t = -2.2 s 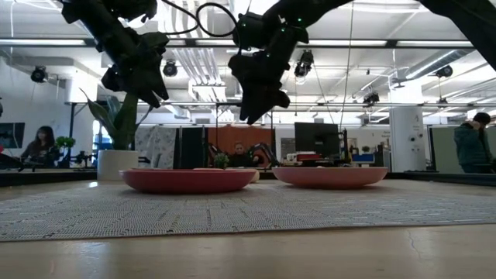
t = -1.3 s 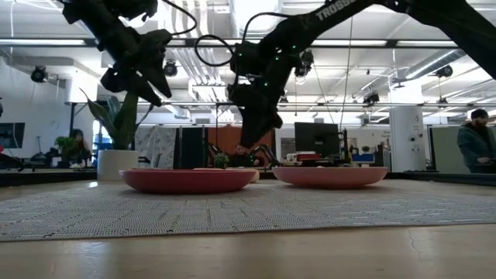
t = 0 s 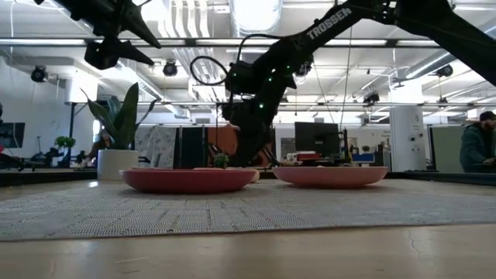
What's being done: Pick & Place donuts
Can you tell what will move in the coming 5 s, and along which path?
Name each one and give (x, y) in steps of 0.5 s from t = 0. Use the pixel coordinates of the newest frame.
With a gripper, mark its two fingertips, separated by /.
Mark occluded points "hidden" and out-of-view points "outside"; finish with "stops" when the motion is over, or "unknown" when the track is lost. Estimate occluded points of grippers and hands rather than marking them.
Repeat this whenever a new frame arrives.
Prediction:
pale iced donut: (243, 176) (245, 176) (239, 154) (233, 133) (223, 94) (209, 59) (219, 55) (216, 36) (207, 12) (205, 9) (208, 4)
robot's left gripper: (154, 63)/(160, 51) (154, 64)/(160, 52) (154, 64)/(160, 52) (154, 64)/(160, 52) (154, 64)/(161, 52) (154, 66)/(161, 54) (155, 67)/(162, 55) (155, 67)/(162, 56) (158, 64)/(165, 52) (164, 73)/(172, 60) (192, 24)/(194, 8)
robot's right gripper: (237, 165)/(241, 166) (242, 170)/(245, 170) (250, 173)/(250, 172) (245, 155)/(245, 155) (224, 81)/(224, 81) (208, 44)/(208, 44) (224, 47)/(224, 47) outside outside outside outside

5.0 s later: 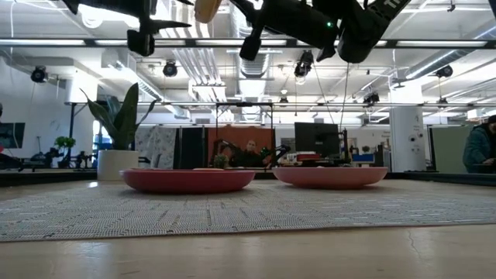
pale iced donut: (208, 4) (212, 1) (214, 0) hidden (197, 61) (175, 131) (171, 158) (173, 170) (174, 174) stops
robot's left gripper: (192, 24)/(194, 8) (205, 19)/(205, 1) (214, 12)/outside outside (208, 42)/(208, 42) (170, 138)/(170, 138) (170, 166)/(173, 162) (160, 149)/(166, 144) (172, 110)/(175, 108) (204, 139)/(202, 142) (207, 158)/(205, 160)
robot's right gripper: outside outside outside outside (229, 26)/(231, 44) (274, 50)/(284, 70) (270, 61)/(281, 80) (271, 60)/(281, 80) (273, 65)/(283, 83) stops

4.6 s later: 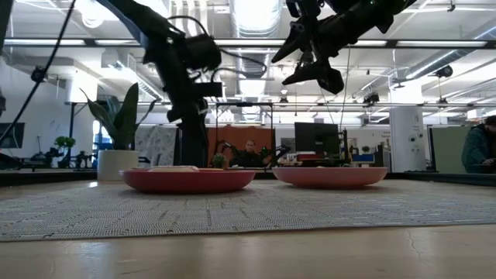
pink drizzled donut: (208, 175) (208, 175) (208, 175) (207, 175) (205, 173) (205, 170) (229, 81) (217, 13) (220, 1) (226, 3) (232, 6)
robot's left gripper: (204, 144)/(203, 146) (207, 164)/(205, 165) (199, 167)/(197, 170) (205, 158)/(204, 161) (201, 170)/(200, 172) (198, 175)/(198, 176) (229, 79)/(229, 79) outside outside outside outside
robot's right gripper: (273, 63)/(282, 82) (275, 65)/(284, 84) (275, 66)/(284, 84) (278, 69)/(287, 87) (278, 70)/(287, 88) (279, 70)/(288, 88) (273, 57)/(278, 73) (259, 5)/(260, 14) outside/(256, 1) outside/(247, 1) outside

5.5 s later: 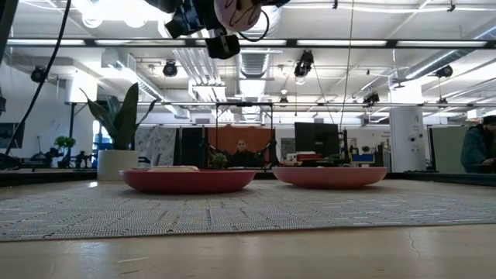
pink drizzled donut: (237, 10) (243, 51) (249, 91) (228, 150) (223, 167) stops
chocolate iced donut: (147, 175) (147, 175) (147, 175) (147, 175) (147, 175) (147, 175) (147, 175) (147, 175) (148, 174) (149, 172) (160, 155)
robot's left gripper: outside (249, 37)/(249, 32) (220, 24)/(222, 17) (187, 11)/(190, 5) (172, 29)/(175, 24) (153, 65)/(157, 62) (138, 147)/(142, 149) (150, 156)/(153, 160) (143, 169)/(144, 173) (145, 172)/(145, 174) (159, 154)/(159, 154)
robot's right gripper: outside/(250, 3) (262, 13)/(262, 14) (262, 77)/(262, 78) (237, 137)/(237, 139) (233, 154)/(240, 160) (238, 124)/(245, 128) (258, 106)/(266, 111) (258, 102)/(266, 107) (262, 110)/(270, 114) (263, 111)/(270, 115) (263, 98)/(271, 103)

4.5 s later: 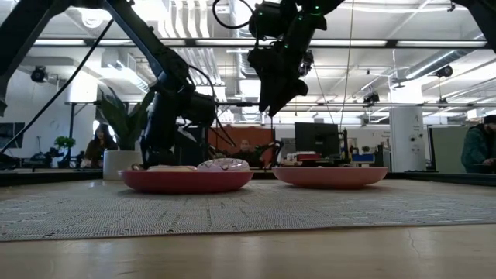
chocolate iced donut: (149, 172) (160, 155) (185, 117) (184, 149) (182, 169) (190, 167) stops
robot's left gripper: (145, 172)/(145, 174) (159, 154)/(159, 154) (187, 105)/(187, 105) (182, 146)/(182, 146) (177, 170)/(177, 170) (184, 151)/(189, 153) (223, 73)/(225, 64) (195, 21)/outside (172, 28)/(164, 6) (145, 60)/(137, 42) (140, 61)/(132, 45)
robot's right gripper: (263, 111)/(270, 115) (263, 98)/(271, 103) (285, 76)/(295, 83) (311, 81)/(322, 89) (322, 78)/(332, 86) (320, 75)/(329, 84) (341, 36)/(345, 47) (377, 9)/(376, 28) outside/(382, 12) (401, 34)/(393, 52) (401, 81)/(394, 96)

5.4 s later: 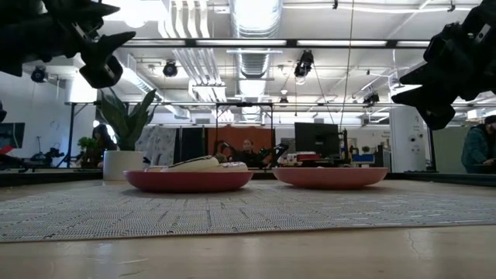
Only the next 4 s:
robot's left gripper: (137, 46)/(128, 27) (131, 56)/(119, 46) (119, 70)/(107, 60) stops
robot's right gripper: (401, 85)/(394, 99) (401, 85)/(394, 99) (401, 85)/(394, 99) (401, 85)/(394, 99) (401, 84)/(394, 98) (413, 40)/(398, 50) (414, 51)/(399, 61) (413, 57)/(398, 68) (413, 57)/(398, 68)

